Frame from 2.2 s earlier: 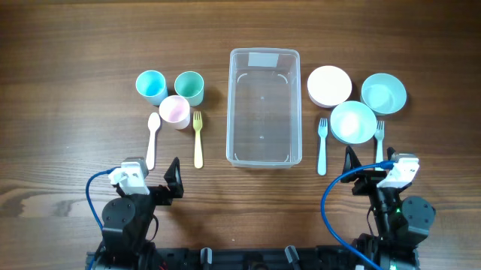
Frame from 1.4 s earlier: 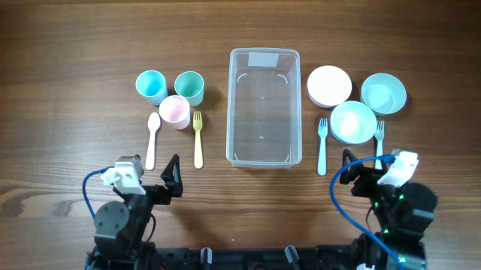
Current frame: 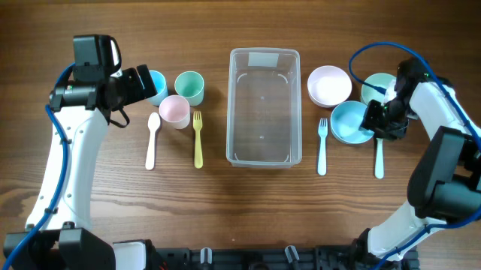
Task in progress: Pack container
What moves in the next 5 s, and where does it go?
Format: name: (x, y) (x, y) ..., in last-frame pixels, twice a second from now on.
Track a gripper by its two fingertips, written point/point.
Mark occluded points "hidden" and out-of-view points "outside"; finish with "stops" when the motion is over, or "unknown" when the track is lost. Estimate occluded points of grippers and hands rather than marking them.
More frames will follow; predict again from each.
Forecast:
light blue bowl: (353, 122) (363, 91) (265, 73) (263, 82) (262, 88) stops
green bowl: (383, 94) (383, 94) (383, 94) hidden hidden hidden (383, 94) (328, 91) (259, 83) (264, 86) (266, 87)
robot's right gripper: (361, 129)/(374, 135) (383, 105)/(383, 105) (285, 74)/(285, 74) (278, 78)/(282, 78) (391, 39)/(412, 47) (393, 109)/(406, 118) (396, 110)/(401, 113) (371, 50)/(372, 50) (276, 86)/(276, 86) (279, 86)/(289, 86) (355, 76)/(371, 80)

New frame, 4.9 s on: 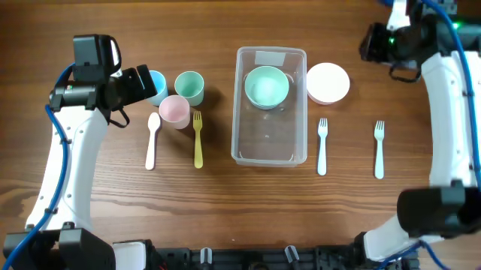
pale pink bowl: (328, 83) (328, 85) (304, 64) (282, 52) (271, 73) (265, 86) stops
light blue fork: (322, 146) (322, 146) (322, 146) (322, 146) (322, 146) (322, 146) (322, 146) (327, 146) (311, 146) (289, 147) (271, 147)
robot's right gripper: (359, 48)/(377, 52) (344, 96)/(350, 98) (350, 94)/(350, 94) (294, 62)/(294, 62) (284, 85)/(285, 85) (347, 74)/(366, 77) (322, 139)/(338, 143) (326, 149)/(339, 152) (336, 138)/(338, 139) (273, 117)/(274, 115) (269, 149)/(269, 148)

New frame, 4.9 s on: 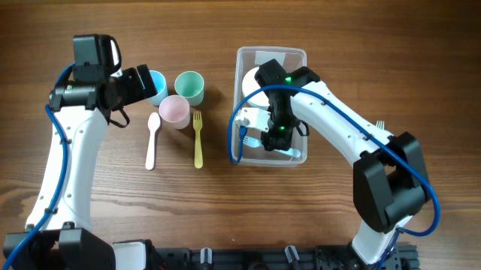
mint green fork: (380, 149) (380, 149) (380, 149) (378, 148) (371, 145) (368, 144) (367, 142) (367, 136) (290, 117) (273, 146) (268, 153)
robot's right gripper: (268, 149)/(268, 147) (263, 117)/(268, 109) (368, 113)/(388, 120) (369, 141)/(384, 147) (371, 146)/(373, 147) (371, 118)/(371, 118) (359, 135)/(375, 140) (366, 143)/(368, 144) (273, 121)/(274, 119) (264, 149)/(266, 141) (346, 78)/(387, 73)

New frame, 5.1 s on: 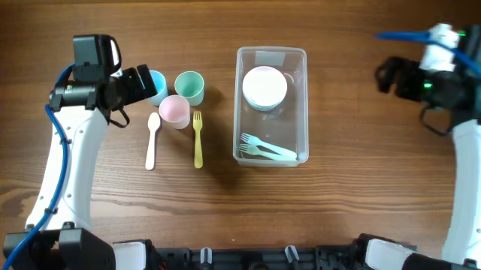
pink cup: (175, 112) (175, 112) (175, 112) (175, 112) (175, 112) (175, 112) (176, 108) (203, 110) (247, 117) (275, 123) (277, 124)
robot's left gripper: (110, 94)/(148, 82) (126, 85)/(164, 77) (152, 113)/(180, 105) (142, 112)/(164, 106) (159, 121)/(178, 117) (163, 118)/(175, 116) (168, 114)/(168, 114) (195, 92)/(195, 92) (258, 115)/(259, 115) (259, 106)/(262, 108) (178, 56)/(200, 56)
robot's right gripper: (377, 72)/(417, 82) (403, 72)/(438, 93) stops

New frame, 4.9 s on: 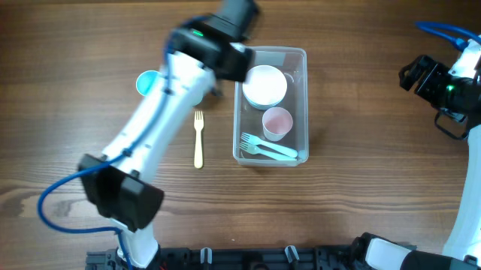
blue cup: (152, 88) (152, 88) (168, 75) (185, 63) (209, 62) (265, 109) (277, 121) stops
green cup: (189, 88) (189, 88) (189, 88) (189, 88) (189, 88) (189, 88) (189, 88) (189, 88) (189, 88) (189, 88) (283, 97)
robot's left gripper: (219, 63)/(241, 68) (131, 81)/(150, 75) (139, 86)/(150, 83) (146, 91)/(146, 91) (226, 64)/(226, 64) (265, 111)/(265, 111) (244, 98)/(256, 105) (148, 68)/(170, 64) (169, 85)/(187, 83) (179, 92)/(179, 92) (270, 90)/(270, 91)

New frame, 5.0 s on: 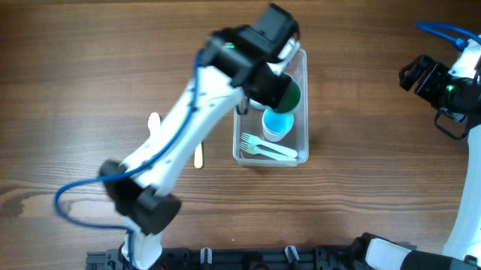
green cup: (283, 97) (279, 118) (279, 119) (279, 119) (279, 119) (279, 119) (279, 119) hidden (279, 119) stops
pale pink spoon: (153, 141) (153, 141) (153, 141) (153, 141) (154, 135) (157, 120) (249, 135) (268, 143) (272, 145) stops
robot's left gripper: (270, 90)/(270, 91) (254, 108)/(276, 121) (142, 98)/(181, 95) (138, 133)/(169, 131) (147, 137)/(165, 138) (159, 115)/(160, 115) (272, 140)/(272, 141) (279, 118)/(281, 156) (164, 101)/(200, 103) (181, 130)/(211, 127) (193, 137)/(202, 136)

